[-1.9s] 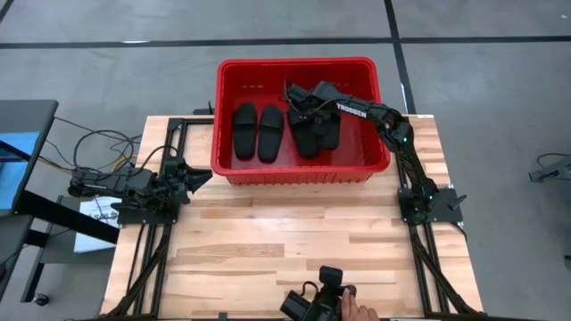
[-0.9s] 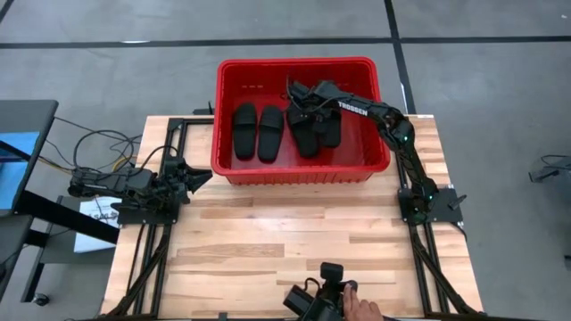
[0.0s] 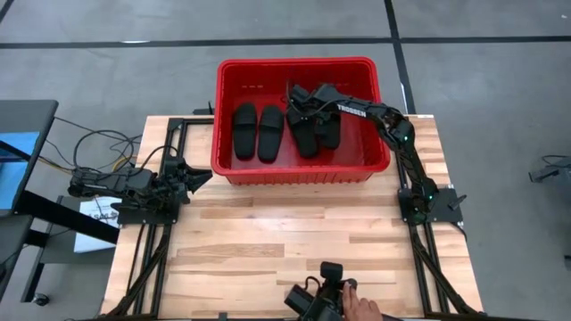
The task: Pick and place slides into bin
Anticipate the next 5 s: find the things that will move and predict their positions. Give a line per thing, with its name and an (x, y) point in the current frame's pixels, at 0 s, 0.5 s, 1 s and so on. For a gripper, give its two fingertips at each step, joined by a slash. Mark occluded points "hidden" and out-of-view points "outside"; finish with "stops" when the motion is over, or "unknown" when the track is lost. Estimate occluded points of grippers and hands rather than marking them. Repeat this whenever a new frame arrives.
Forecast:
robot's right gripper: (326, 110)/(326, 110) (325, 109)/(325, 107) (325, 110)/(325, 107) (325, 111)/(325, 108) (326, 114)/(327, 106) (328, 116)/(328, 107) (324, 112)/(325, 103) (325, 120)/(326, 111) (312, 106)/(315, 96) (312, 85)/(318, 77) (331, 82)/(338, 73)

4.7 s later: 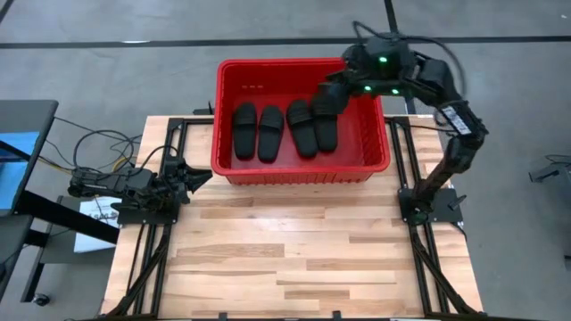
robot's left gripper: (212, 172)/(212, 175) (212, 172)/(212, 175) (212, 172)/(212, 176) (210, 174)/(209, 179) (209, 174)/(208, 180) (210, 184)/(209, 190) (209, 192)/(207, 198) (204, 202)/(201, 208) (215, 211)/(213, 218) (207, 241)/(203, 247) (202, 231)/(198, 237)
robot's right gripper: (317, 86)/(324, 78) (346, 87)/(354, 76) (357, 120)/(360, 107) (346, 166)/(346, 154) (351, 188)/(350, 177) (347, 196)/(346, 186) (348, 200)/(346, 189) (357, 215)/(353, 203) (356, 232)/(352, 221) (354, 238)/(351, 230) (364, 244)/(360, 236)

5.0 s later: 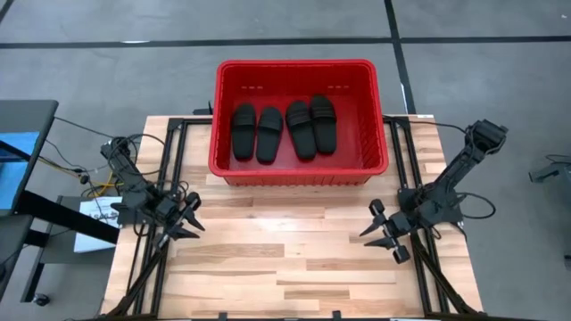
robot's left gripper: (202, 231)/(198, 237) (203, 228)/(199, 233) (204, 228)/(200, 234) (197, 230)/(192, 236) (202, 216)/(199, 223) (206, 221)/(203, 228) (190, 252)/(183, 257) stops
robot's right gripper: (364, 244)/(360, 236) (384, 239)/(380, 230) (396, 238)/(391, 230) (360, 218)/(359, 209) (360, 213)/(357, 205) (367, 219)/(363, 211) stops

